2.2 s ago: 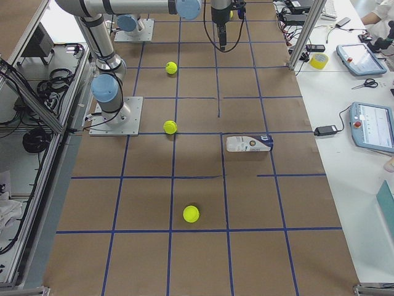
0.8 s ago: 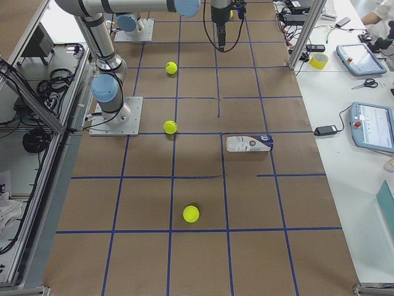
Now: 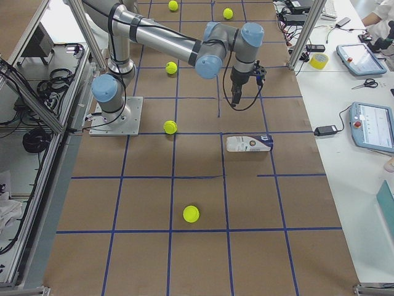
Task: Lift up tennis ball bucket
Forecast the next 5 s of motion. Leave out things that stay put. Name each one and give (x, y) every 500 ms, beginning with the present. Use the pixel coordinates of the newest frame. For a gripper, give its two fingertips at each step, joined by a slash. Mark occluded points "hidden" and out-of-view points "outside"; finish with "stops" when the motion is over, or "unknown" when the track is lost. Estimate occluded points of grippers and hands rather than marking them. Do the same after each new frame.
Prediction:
white and blue tennis ball can: (249, 144) (249, 144) (249, 144) (249, 144) (250, 142) (251, 140) (252, 131) (252, 100) (247, 73) (242, 50) (238, 49)
robot's right gripper: (233, 91)/(233, 105) (239, 116)/(241, 131) (245, 130)/(247, 144) (244, 136)/(247, 151) (243, 141)/(246, 154) (244, 143)/(246, 152) (247, 128)/(249, 136) (247, 95)/(252, 102) (241, 67)/(248, 72) (235, 53)/(244, 55) (231, 50)/(240, 49)

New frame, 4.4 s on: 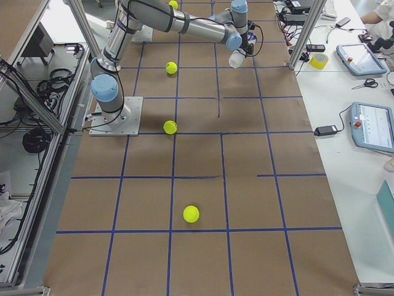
white and blue tennis ball can: (243, 51) (239, 50) (236, 49) (233, 49) stops
robot's left gripper: outside outside outside outside outside outside outside outside (225, 1)/(226, 2) (232, 15)/(232, 15) (234, 26)/(235, 25)
robot's right gripper: (237, 55)/(245, 58) (231, 50)/(241, 49) (230, 52)/(239, 51) (227, 54)/(238, 52) (227, 54)/(239, 52) (226, 47)/(240, 45) (233, 32)/(249, 30) (235, 22)/(250, 23) (218, 24)/(229, 30) (217, 27)/(223, 35) (225, 27)/(228, 36)

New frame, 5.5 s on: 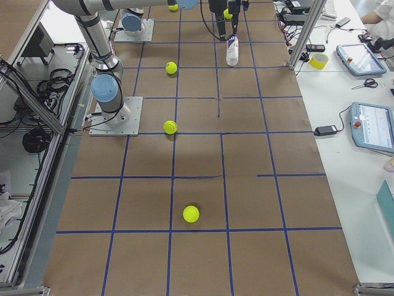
white and blue tennis ball can: (232, 50) (232, 50) (232, 50) (234, 49) (237, 41) (241, 34) (241, 33) (242, 33) (241, 34) (238, 36) (236, 36)
robot's left gripper: (234, 34)/(235, 33) (233, 40)/(234, 38) (232, 42)/(233, 41) (234, 41)/(235, 41) (241, 34)/(241, 33) (244, 26)/(244, 26) (245, 24)/(245, 24) (245, 29)/(245, 29) (242, 33)/(242, 33) (240, 32)/(241, 35) (239, 24)/(242, 32)
robot's right gripper: (221, 30)/(223, 41) (215, 32)/(217, 44) stops

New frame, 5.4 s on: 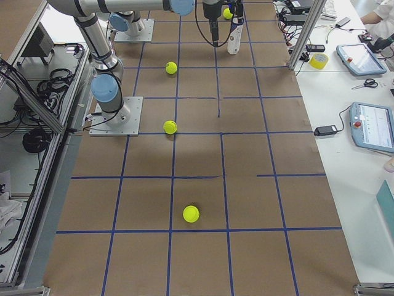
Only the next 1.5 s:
robot's left gripper: (237, 15)/(239, 22) outside/(227, 1) outside outside

